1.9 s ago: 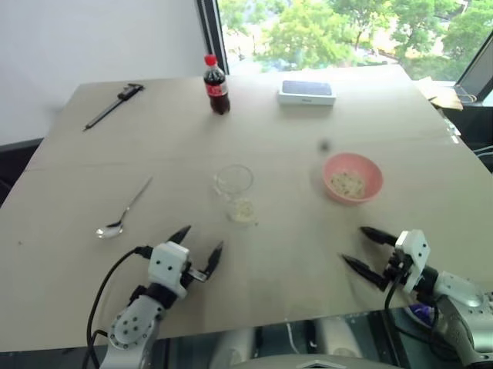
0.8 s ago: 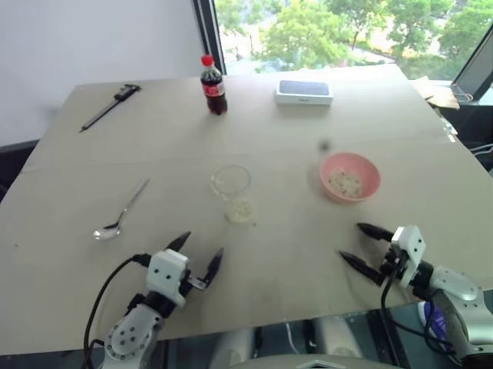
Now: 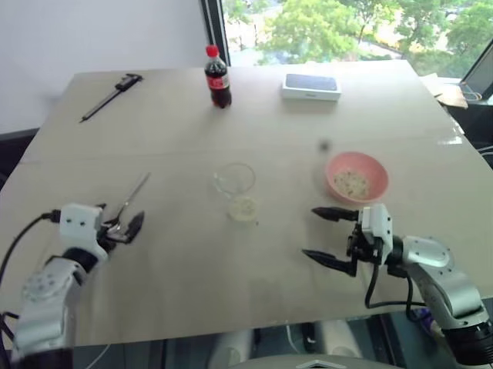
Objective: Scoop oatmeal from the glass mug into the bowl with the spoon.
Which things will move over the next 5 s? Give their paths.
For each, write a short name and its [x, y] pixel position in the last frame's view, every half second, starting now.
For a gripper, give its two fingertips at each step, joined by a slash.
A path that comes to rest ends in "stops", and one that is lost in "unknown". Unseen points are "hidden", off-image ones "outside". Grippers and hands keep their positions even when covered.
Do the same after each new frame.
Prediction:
metal spoon: [123, 211] [123, 211] [126, 206] [155, 161] [200, 88] [233, 90] [242, 102] [243, 104] [259, 88] [295, 74] [303, 80]
left gripper: [106, 204]/[144, 211] [105, 198]/[133, 208] [120, 210]/[127, 213] [149, 171]/[152, 174] [192, 103]/[196, 107] [221, 103]/[225, 108] [230, 112]/[233, 117] [229, 112]/[235, 121] [180, 73]/[203, 98] [152, 183]/[173, 195] [184, 178]/[200, 192]
right gripper: [301, 251]/[311, 210] [299, 244]/[310, 204] [299, 242]/[310, 203] [293, 194]/[307, 162] [283, 114]/[304, 94] [252, 85]/[276, 69] [244, 63]/[260, 57] [248, 60]/[255, 56] [275, 44]/[279, 42] [320, 34]/[324, 32] [329, 42]/[333, 40]

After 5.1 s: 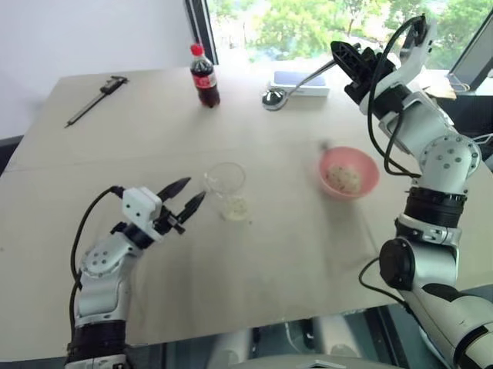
metal spoon: [304, 81] [310, 85] [307, 85] [293, 104] [279, 123] [267, 143] [266, 149] [273, 150] [285, 135] [297, 133] [312, 126]
glass mug: [233, 193] [233, 193] [230, 192] [238, 179] [246, 165] [255, 155] [257, 155] [261, 158] [265, 161] [270, 158] [281, 155]
portion of oatmeal: [240, 209] [240, 209] [236, 208] [240, 194] [244, 181] [250, 169] [253, 168] [255, 171] [263, 161] [269, 155] [280, 141]
left gripper: [191, 178]/[206, 191] [202, 165]/[213, 181] [213, 167]/[216, 172] [222, 151]/[225, 156] [231, 135]/[234, 140] [240, 122]/[243, 127] [242, 125]/[246, 128] [246, 130]/[250, 134] [248, 135]/[252, 138] [254, 135]/[257, 138] [263, 134]/[267, 138]
right gripper: [330, 44]/[334, 42] [334, 47]/[338, 45] [332, 49]/[335, 46] [307, 70]/[311, 66] [282, 91]/[286, 86] [257, 123]/[260, 117] [259, 128]/[262, 124] [279, 120]/[281, 117] [292, 101]/[295, 99] [315, 99]/[319, 96] [341, 96]/[345, 94]

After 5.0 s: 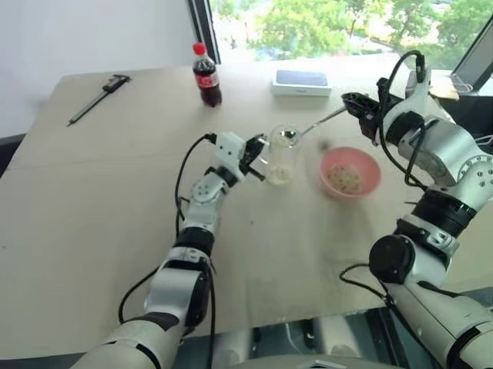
metal spoon: [312, 126] [323, 129] [331, 126] [354, 126] [389, 151] [363, 141] [330, 127] [297, 112] [279, 136] [264, 162] [260, 167]
glass mug: [281, 155] [287, 157] [287, 155] [282, 151] [260, 157] [259, 159] [259, 161] [259, 163] [257, 166] stops
portion of oatmeal: [280, 141] [289, 139] [295, 134] [315, 132] [348, 158] [350, 167] [350, 174] [350, 181] stops
left gripper: [263, 134]/[267, 138] [270, 134]/[273, 138] [270, 131]/[273, 135] [265, 128]/[268, 132] [243, 135]/[246, 138] [240, 136]/[243, 140] [239, 138]/[242, 142] [237, 141]/[240, 145] [234, 143]/[241, 149] [228, 144]/[239, 154] [220, 158]/[234, 163]
right gripper: [341, 96]/[345, 94] [354, 108]/[357, 105] [363, 109]/[365, 104] [384, 113]/[387, 107] [418, 137]/[420, 131] [388, 116]/[390, 112] [350, 95]/[352, 91] [311, 73]/[314, 70] [298, 87]/[308, 84] [289, 99]/[307, 95] [317, 101]/[337, 97]

